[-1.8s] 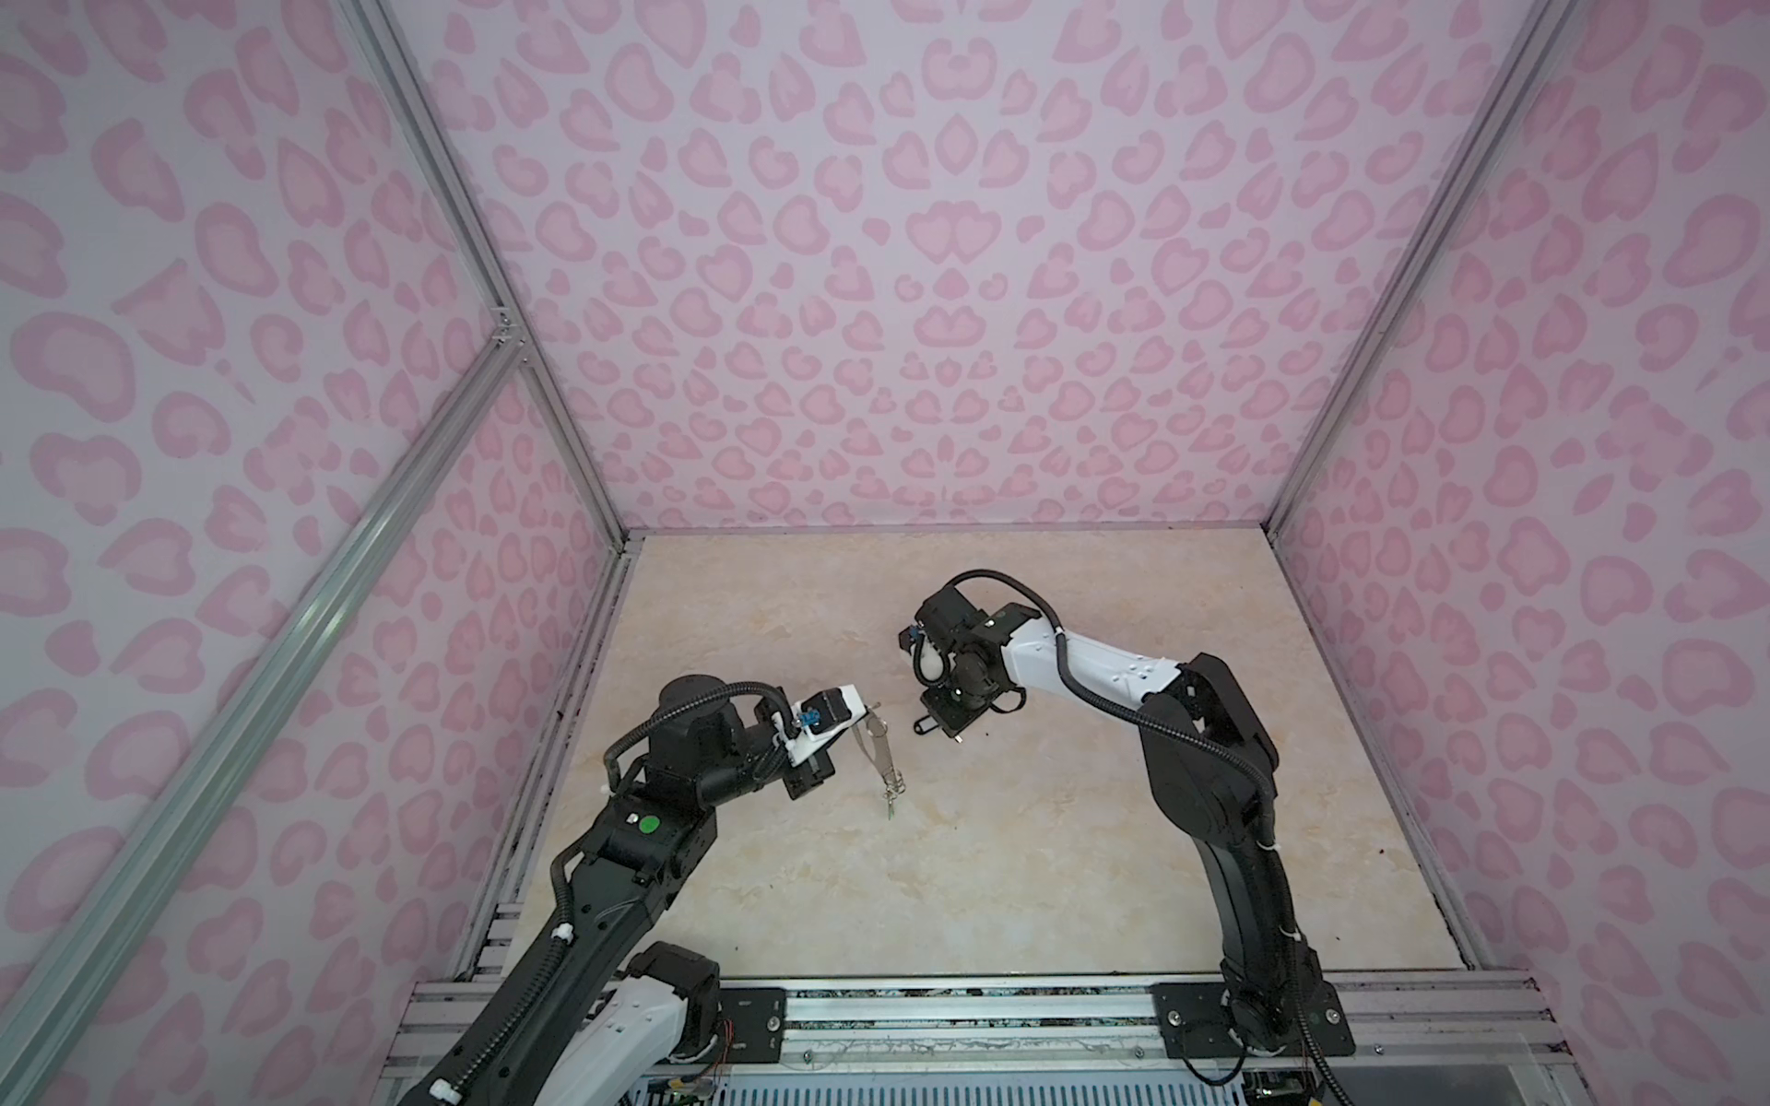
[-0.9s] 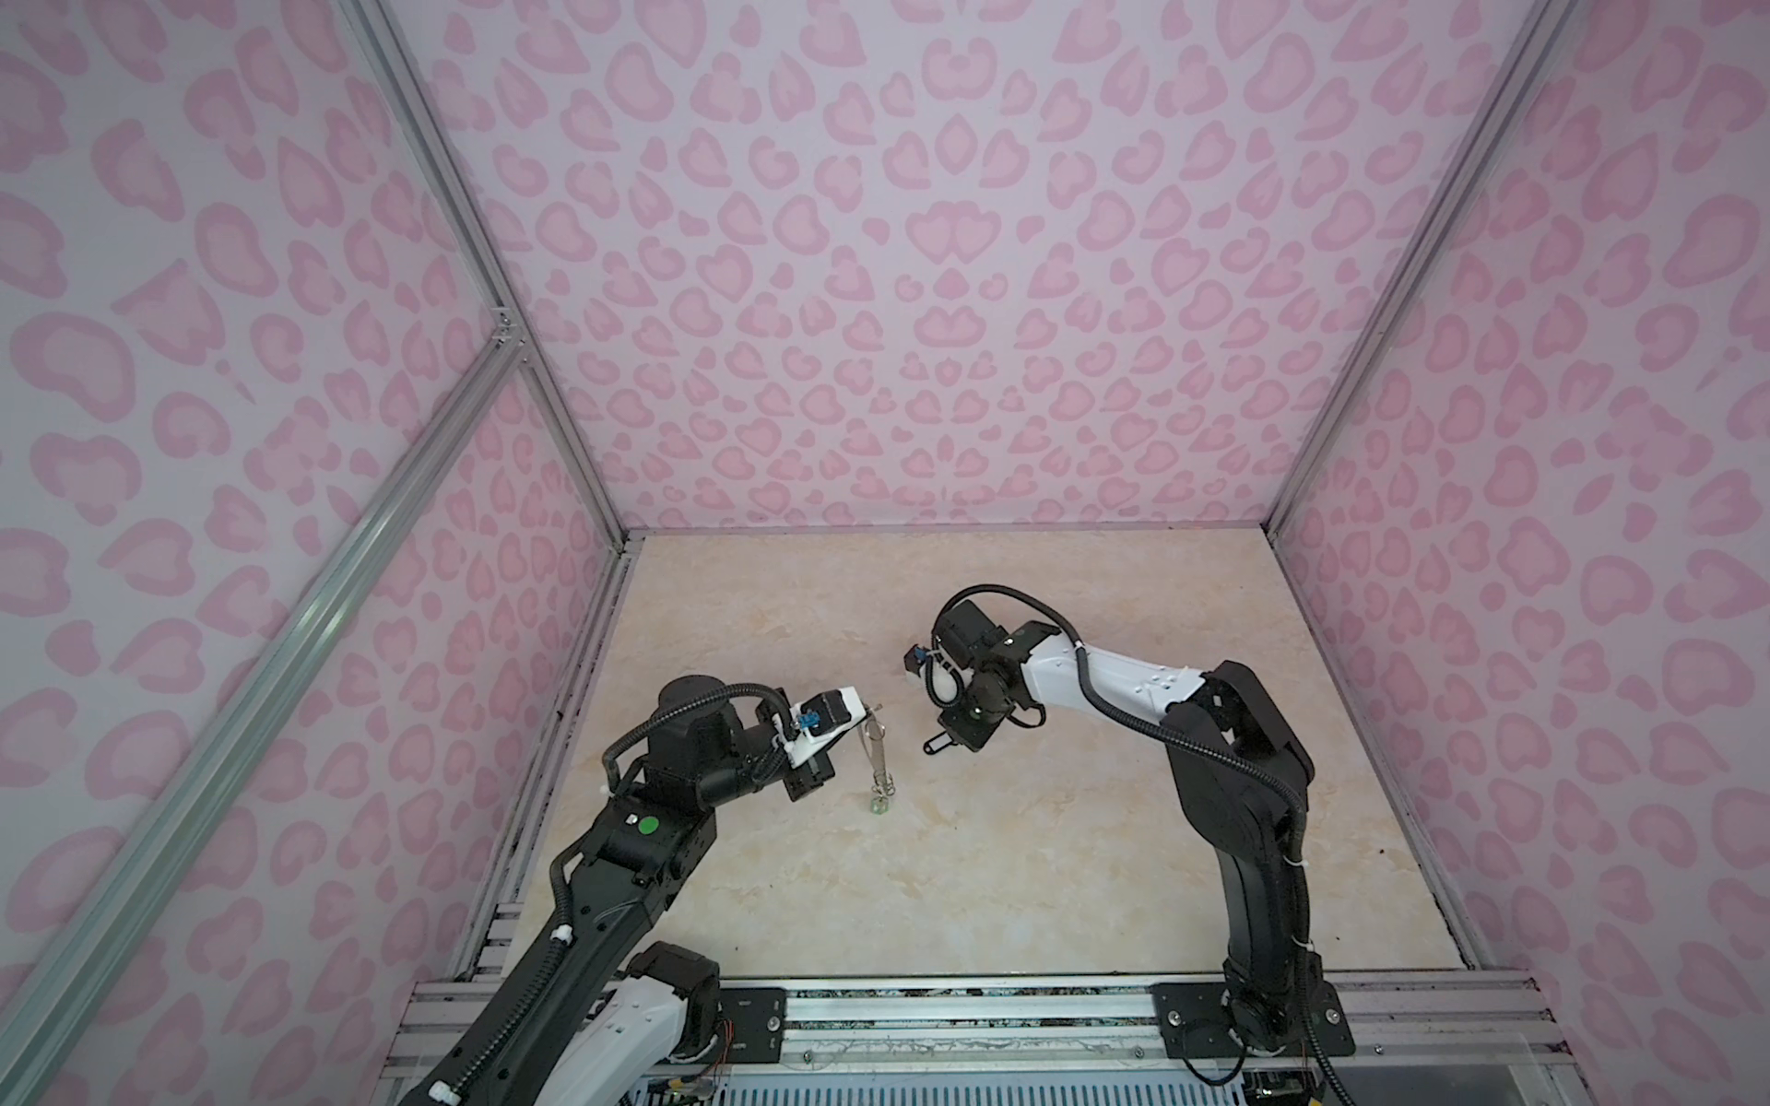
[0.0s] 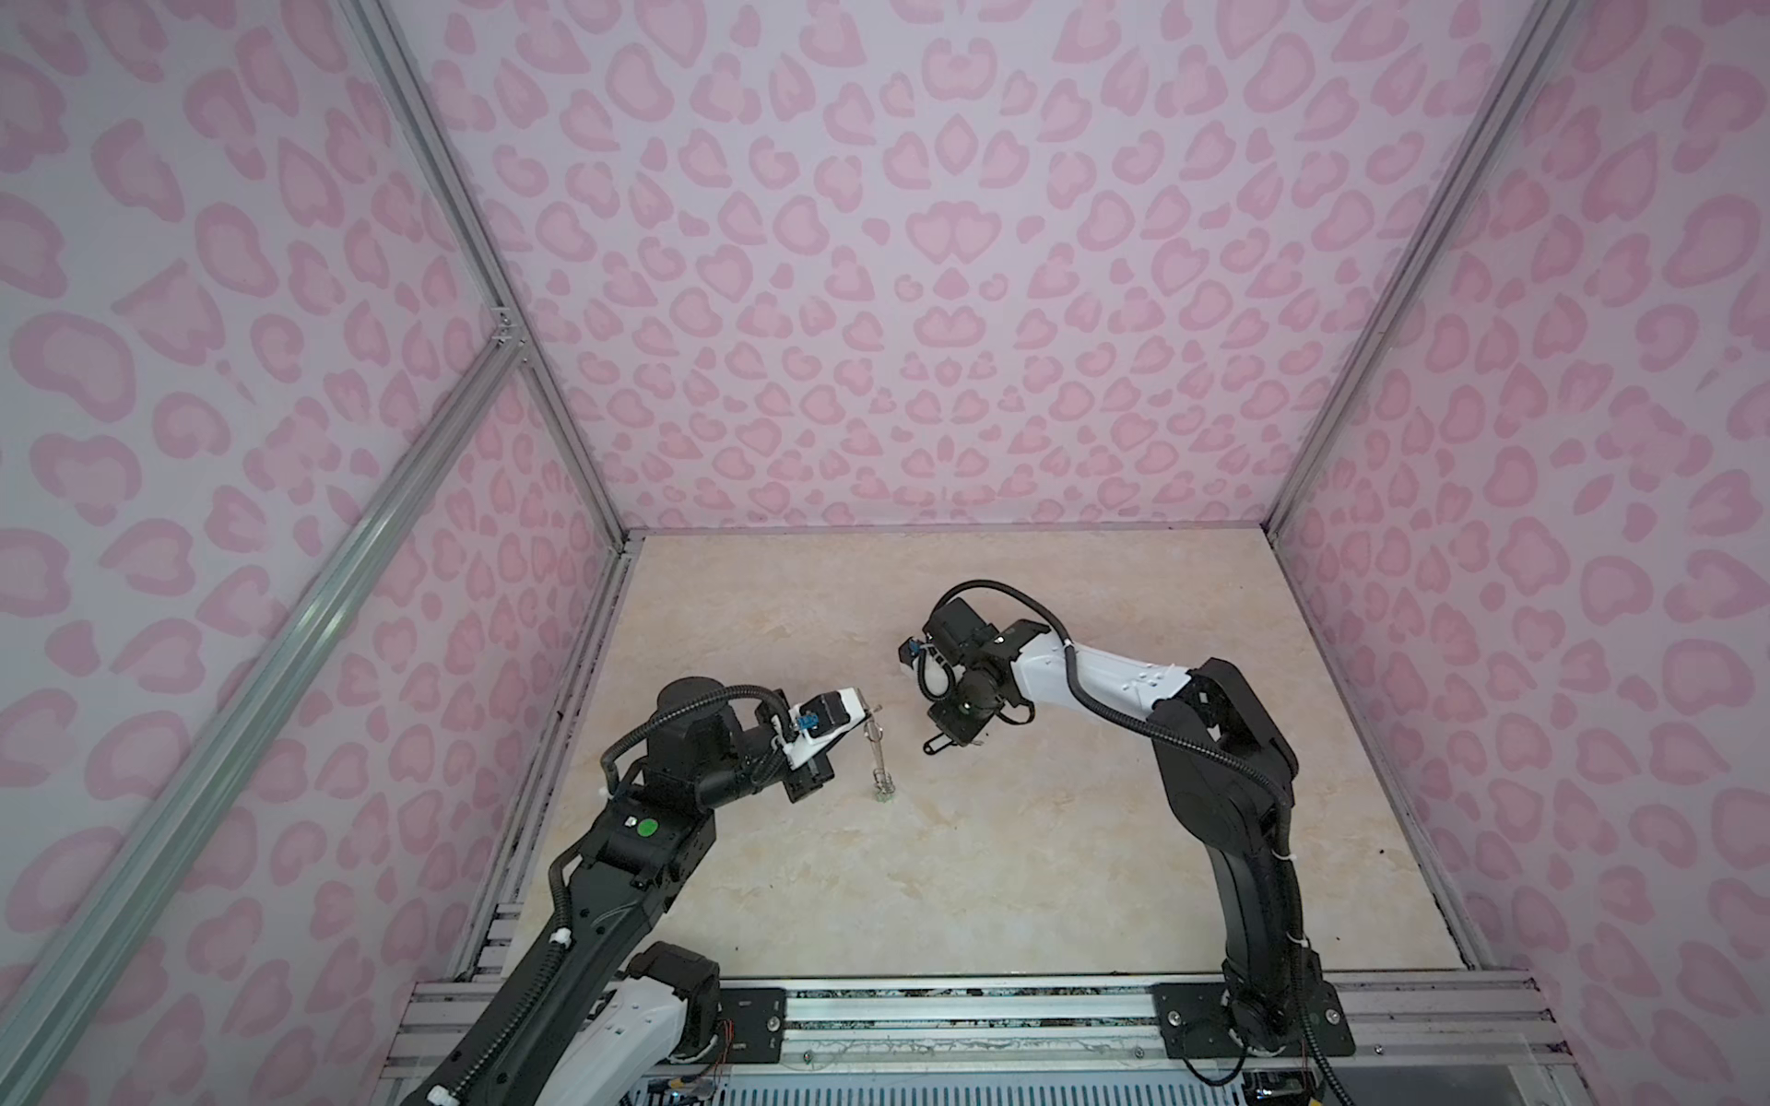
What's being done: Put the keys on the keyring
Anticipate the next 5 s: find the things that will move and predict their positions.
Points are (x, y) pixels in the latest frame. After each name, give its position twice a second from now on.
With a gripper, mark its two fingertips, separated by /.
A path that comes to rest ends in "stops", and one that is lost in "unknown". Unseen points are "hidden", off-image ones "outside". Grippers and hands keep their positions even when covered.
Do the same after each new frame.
metal keyring plate with green tag: (877, 755) (877, 758) (880, 758) (904, 764) (900, 772) stops
key with black tag: (938, 744) (938, 744) (951, 724) (972, 722) (966, 739) (966, 763) stops
robot's right gripper: (947, 728)/(952, 722) (949, 731)/(952, 728) (956, 711)/(957, 710) (987, 697)/(987, 696) (971, 726)/(972, 724) (963, 748)/(964, 747) (948, 749)/(949, 747) (947, 753)/(951, 746) (945, 754)/(951, 746) (950, 754)/(951, 753) (958, 746)/(958, 745)

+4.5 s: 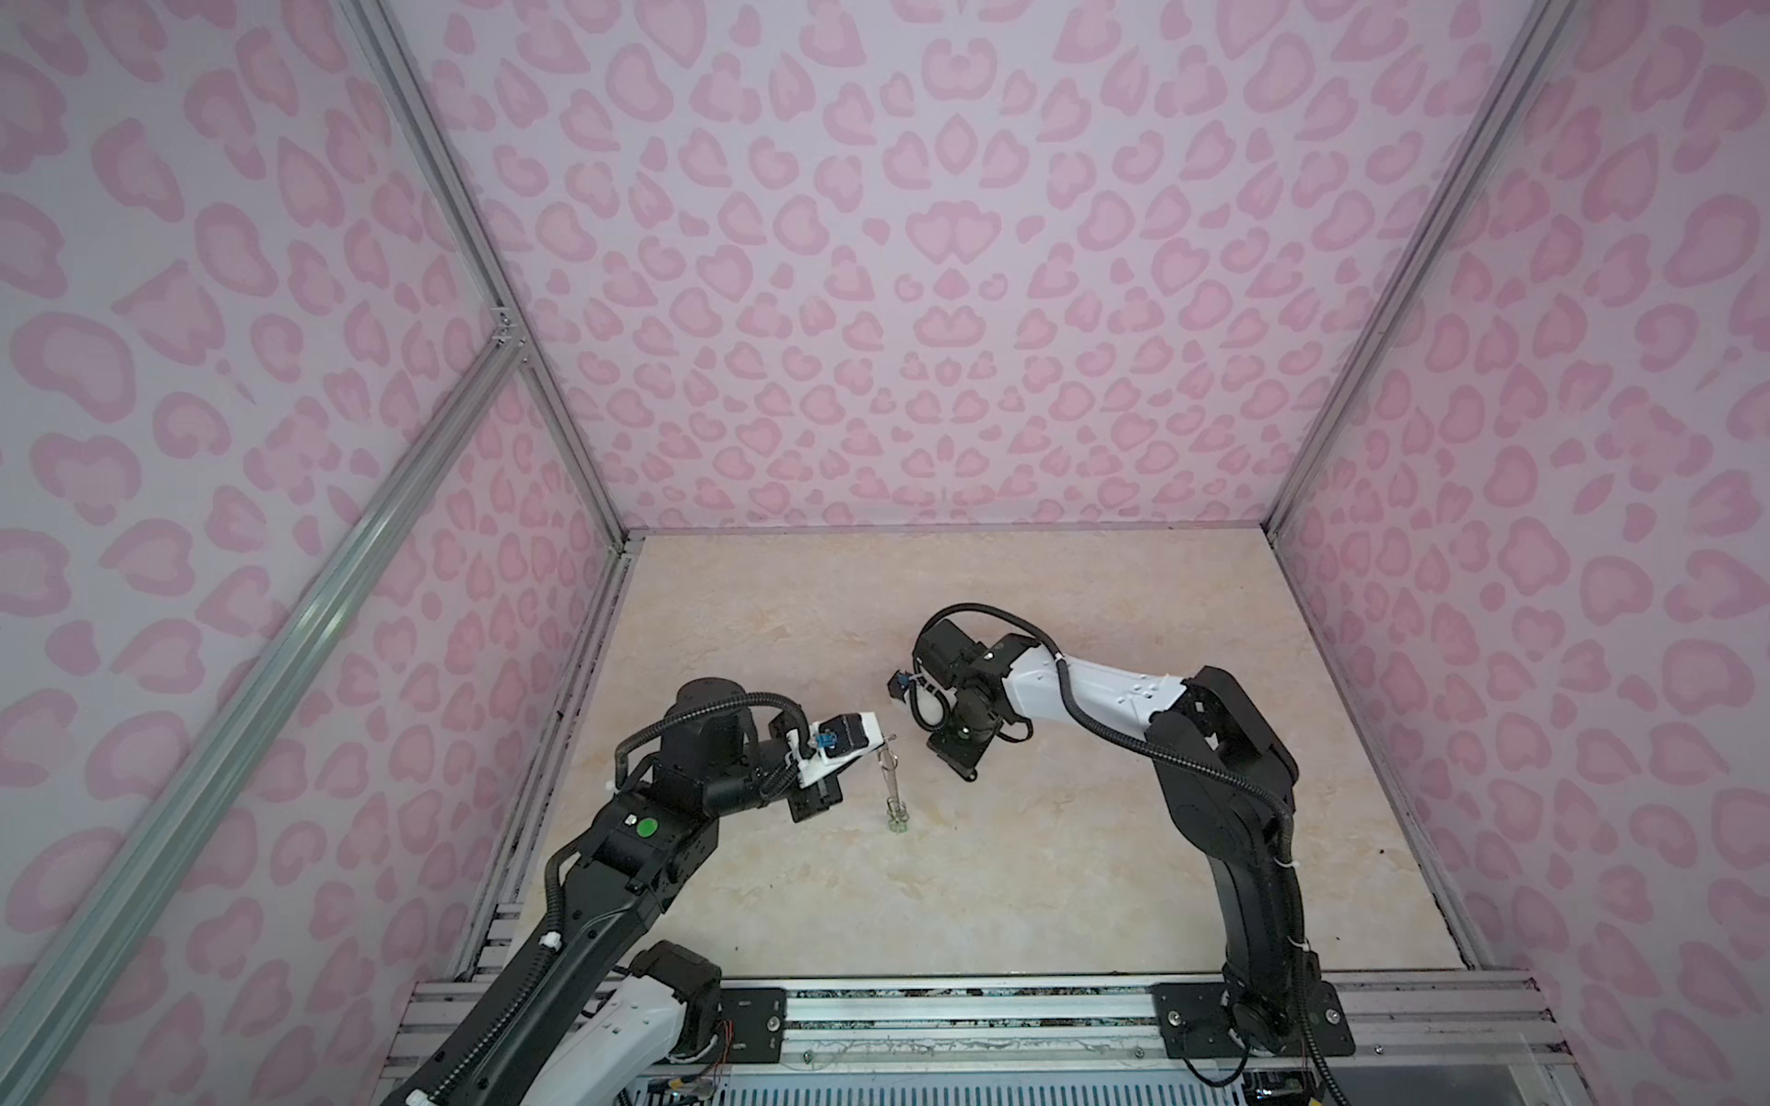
metal keyring plate with green tag: (890, 782) (897, 785) (903, 788) (910, 791) (923, 789) (926, 790) (927, 790) (929, 789) (927, 790) (935, 791) (940, 780)
robot's left gripper: (878, 740)/(879, 741) (880, 742)/(880, 742) (893, 730)/(893, 731) (904, 740)/(904, 741) (915, 740)/(915, 741) (920, 750)/(920, 751) (923, 752)/(923, 752) (925, 751)/(925, 751) (924, 752)/(924, 753) (937, 746)/(937, 746) (937, 737)/(937, 738)
robot's right gripper: (950, 754)/(951, 753) (958, 746)/(958, 745) (972, 737)/(972, 737) (974, 728)/(974, 727) (964, 732)/(964, 731) (953, 747)/(952, 746) (948, 754)/(947, 753) (949, 759)/(949, 758) (951, 759)/(951, 758) (953, 747)/(952, 735) (963, 737)/(965, 718)

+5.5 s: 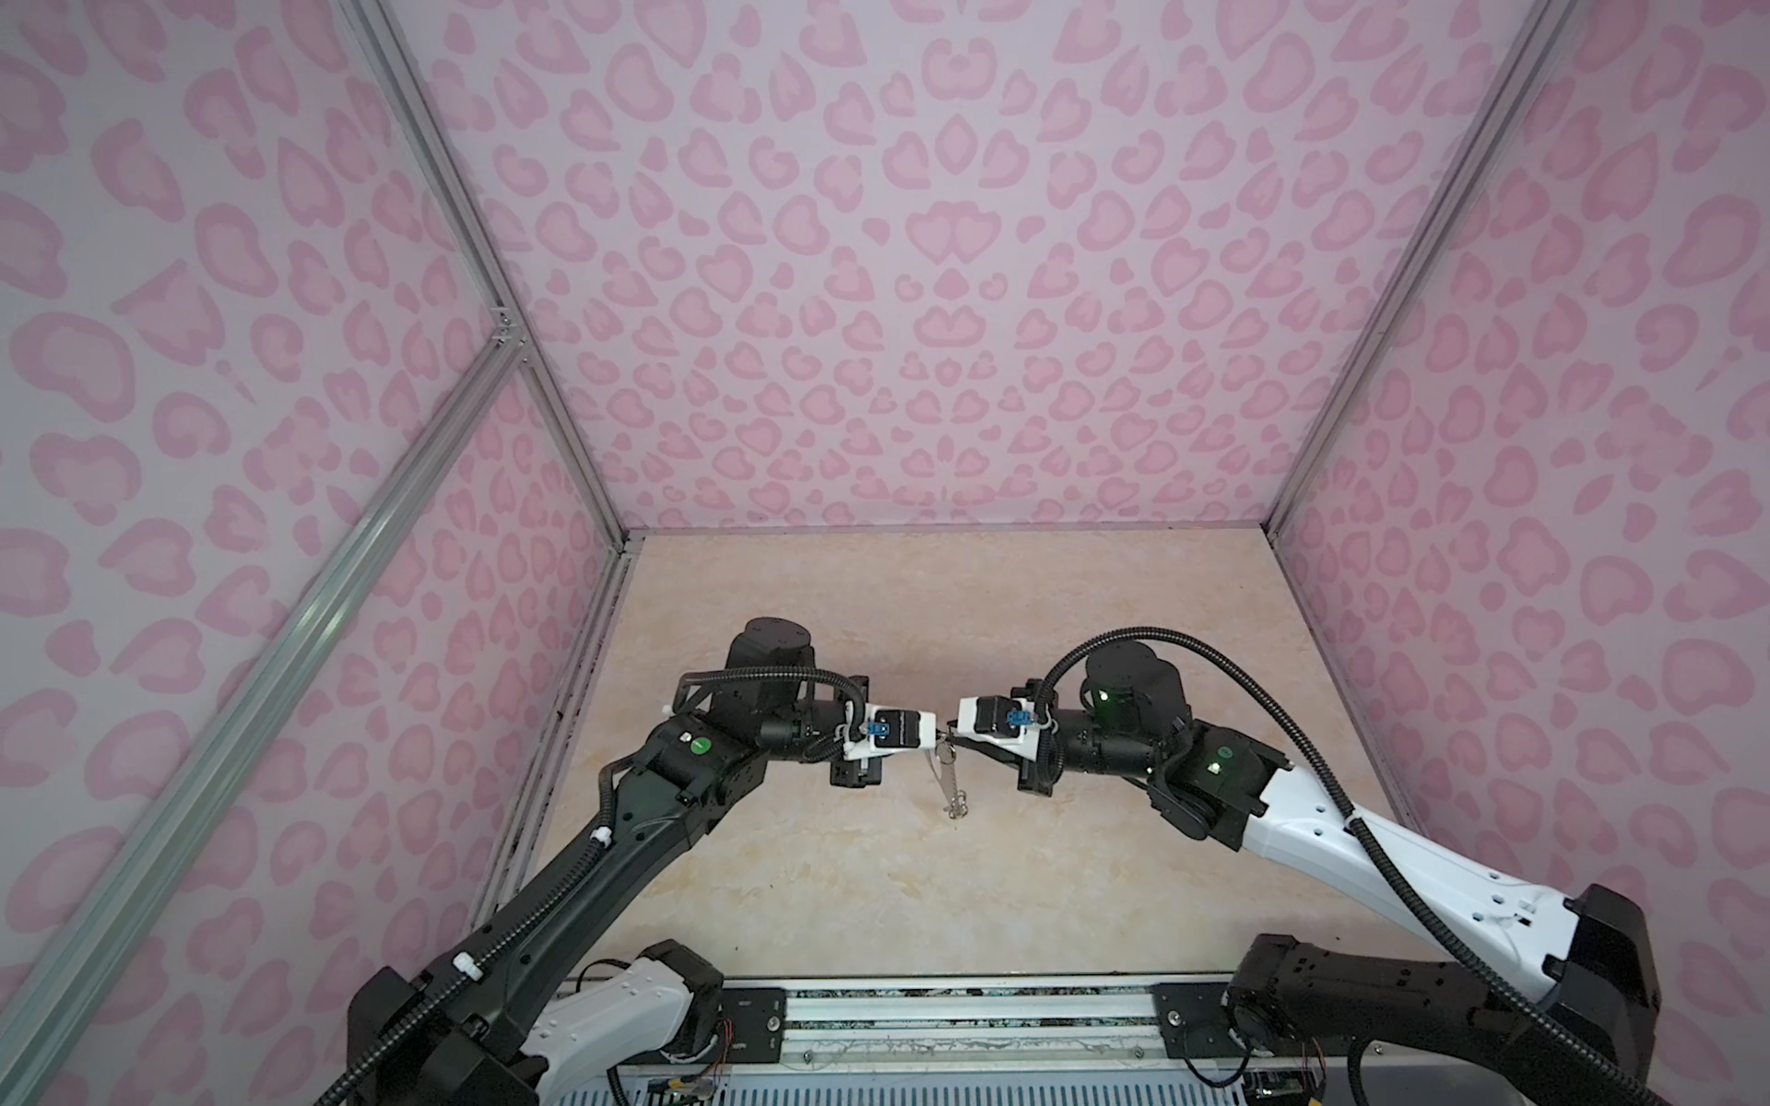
robot's left gripper: (936, 733)/(936, 734) (932, 715)/(932, 734) (949, 721)/(948, 737) (958, 716)/(958, 731) stops
robot's right gripper: (949, 737)/(950, 725) (954, 726)/(954, 724) (966, 727)/(966, 725) (968, 734)/(968, 733) (968, 733)/(968, 731) (983, 726)/(986, 706) (971, 717)/(974, 701) (966, 715)/(966, 713) stops

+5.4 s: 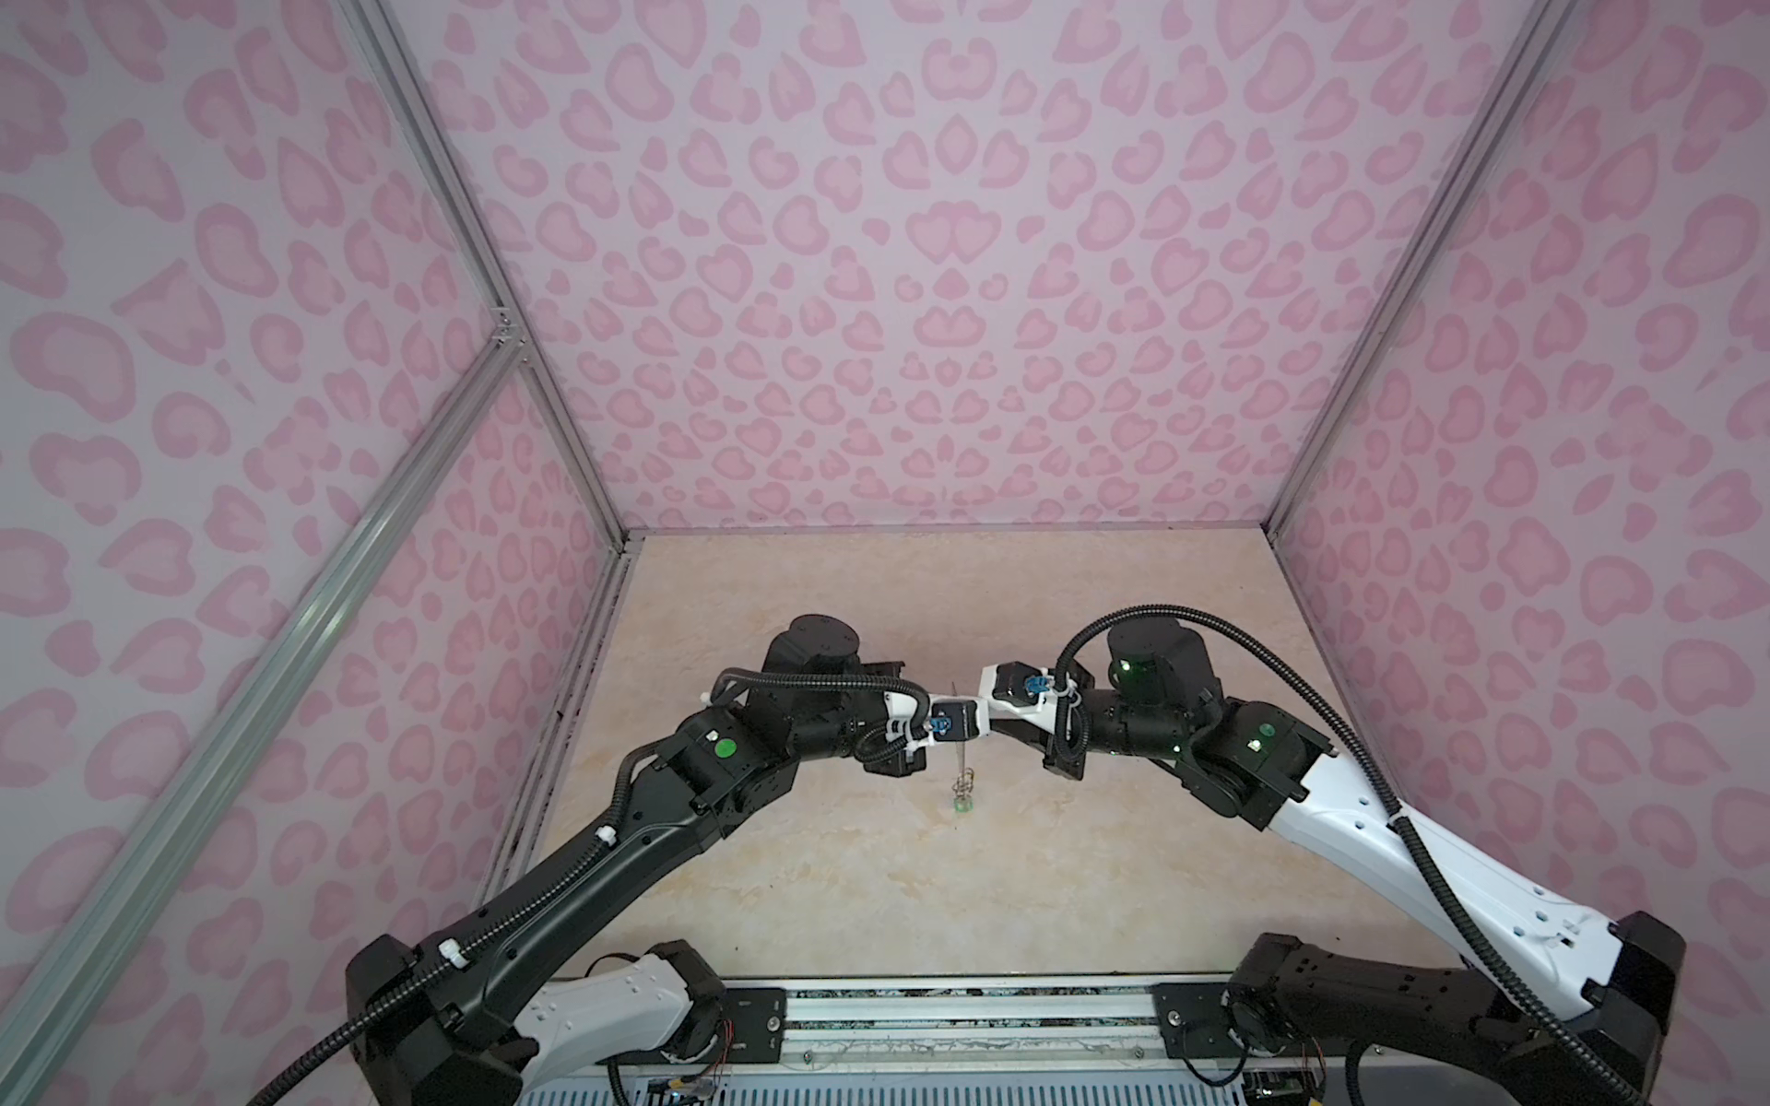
metal keyring plate with green tag: (962, 755) (961, 725) stops
key with black tag: (973, 722) (973, 691) (972, 672) (972, 675) (973, 682) stops
robot's left gripper: (962, 705)/(962, 706) (958, 669)/(959, 670) (963, 651)/(963, 652) (963, 655)/(963, 656) (964, 665)/(964, 666) stops
robot's right gripper: (981, 721)/(985, 702) (989, 700)/(996, 680) (975, 682)/(985, 657) (979, 677)/(988, 653) (985, 674)/(989, 661) (983, 677)/(985, 667) (979, 675)/(979, 673) (986, 688)/(986, 686) (992, 688)/(996, 671) (982, 680)/(985, 668) (979, 679)/(979, 677)

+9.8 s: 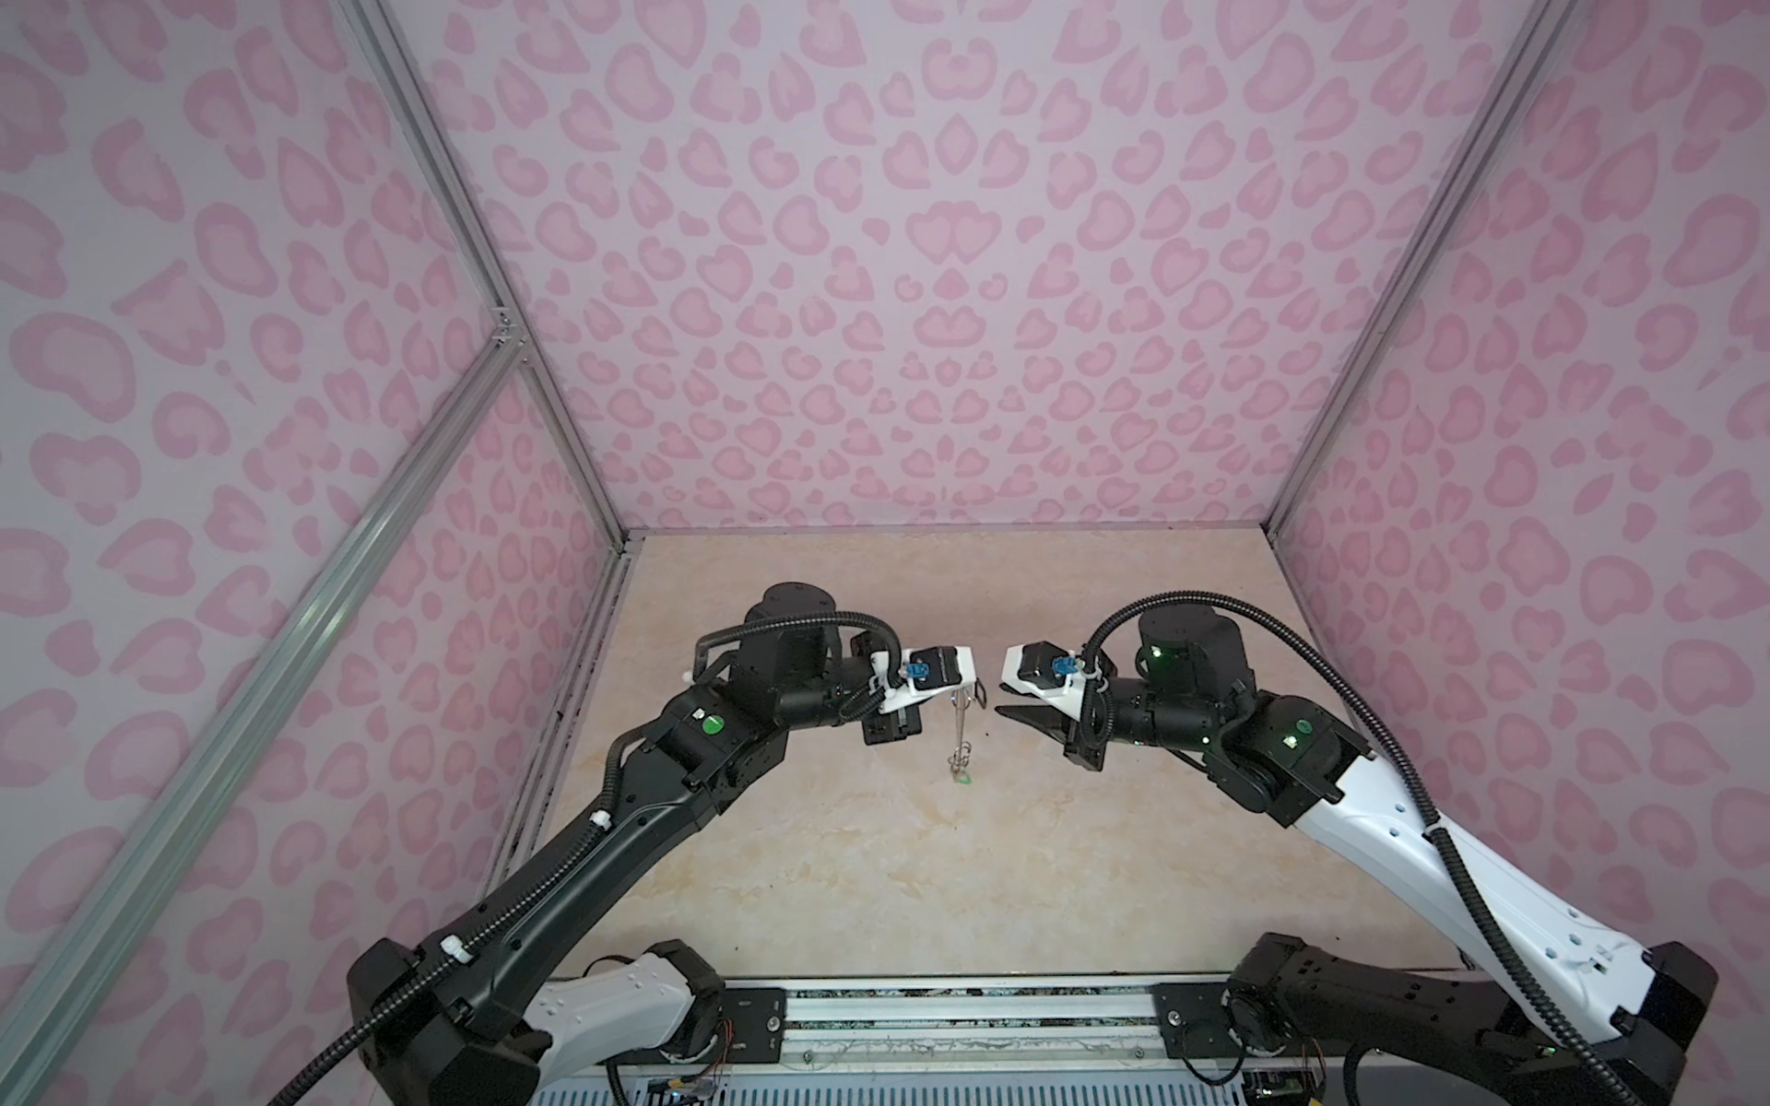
robot's left gripper: (963, 673)/(964, 674) (974, 667)/(975, 668) (976, 674)/(976, 675) (976, 675)/(976, 676) (969, 638)/(974, 662) (976, 676)/(977, 691) (977, 680)/(977, 689) (971, 673)/(971, 674) stops
robot's right gripper: (998, 708)/(1003, 689) (992, 688)/(997, 669) (988, 680)/(992, 664) (982, 678)/(982, 677) (989, 687)/(989, 686) (989, 691)/(990, 690) (987, 695)/(987, 693) (1004, 704)/(1013, 673) (1003, 678)/(1013, 653) (995, 675)/(1001, 656) (993, 678)/(998, 662)

